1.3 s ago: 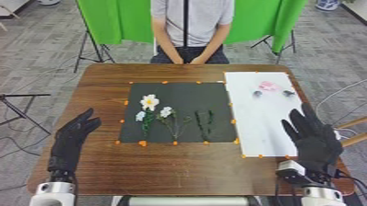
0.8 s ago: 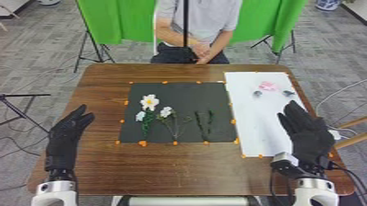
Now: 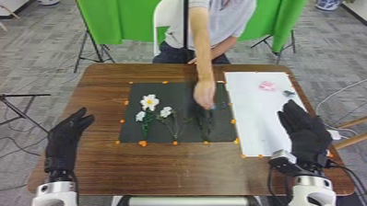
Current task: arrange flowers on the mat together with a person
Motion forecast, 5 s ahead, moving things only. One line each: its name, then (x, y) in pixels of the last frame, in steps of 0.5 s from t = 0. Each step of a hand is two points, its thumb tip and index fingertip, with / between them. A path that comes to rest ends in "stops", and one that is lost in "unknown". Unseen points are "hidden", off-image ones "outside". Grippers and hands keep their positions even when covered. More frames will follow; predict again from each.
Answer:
small lavender-blue flower: (211, 106) (182, 113) stops
left black-gloved robot hand: (93, 117)/(85, 108) (87, 113)/(79, 105) (88, 114)/(79, 106) (88, 115)/(80, 106) (89, 115)/(80, 106) (90, 116)/(80, 107) (90, 116)/(81, 108) (91, 117)/(83, 108) (92, 117)/(83, 108) (94, 116)/(85, 107) (95, 116)/(86, 107)
right black-gloved robot hand: (279, 112)/(286, 104) (282, 114)/(288, 106) (281, 116)/(288, 108) (278, 106)/(282, 96) (286, 91)/(282, 80) (289, 93)/(283, 89) (288, 95)/(282, 91) (284, 101)/(279, 98) (287, 102)/(282, 98) (253, 83)/(247, 78) (221, 89)/(215, 84)
human hand on the left: (210, 105)/(207, 109) (183, 110)/(178, 113) (221, 77)/(216, 81) (199, 52)/(199, 57) (183, 61)/(183, 65) (183, 61)/(183, 65) (183, 61)/(183, 65) (190, 57)/(189, 63) outside (195, 46)/(193, 52) (187, 55)/(187, 60)

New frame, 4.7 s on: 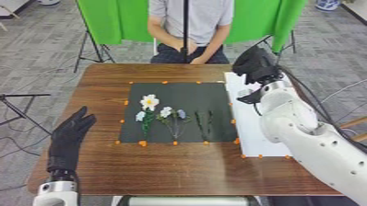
pink flower: hidden (267, 86) (267, 86) hidden hidden hidden (267, 86) (267, 86) (256, 95) (221, 115) (220, 120)
right black-gloved robot hand: (239, 76)/(233, 69) (209, 98)/(202, 93) (206, 108)/(200, 103) (213, 97)/(206, 90) (221, 86)/(213, 77) (237, 92)/(234, 82) (258, 110)/(263, 99) (266, 115)/(273, 104) (264, 114)/(270, 104) (262, 114)/(268, 104) (261, 114)/(266, 105)
human hand on the left: (195, 46)/(193, 52) (182, 62)/(183, 66) (182, 62)/(183, 66) (182, 62)/(183, 66) (182, 62)/(183, 66) (187, 61)/(188, 66) (196, 60)/(197, 65) (229, 66)/(234, 69) (249, 86)/(255, 87) (218, 110)/(224, 113) (231, 95)/(236, 97)

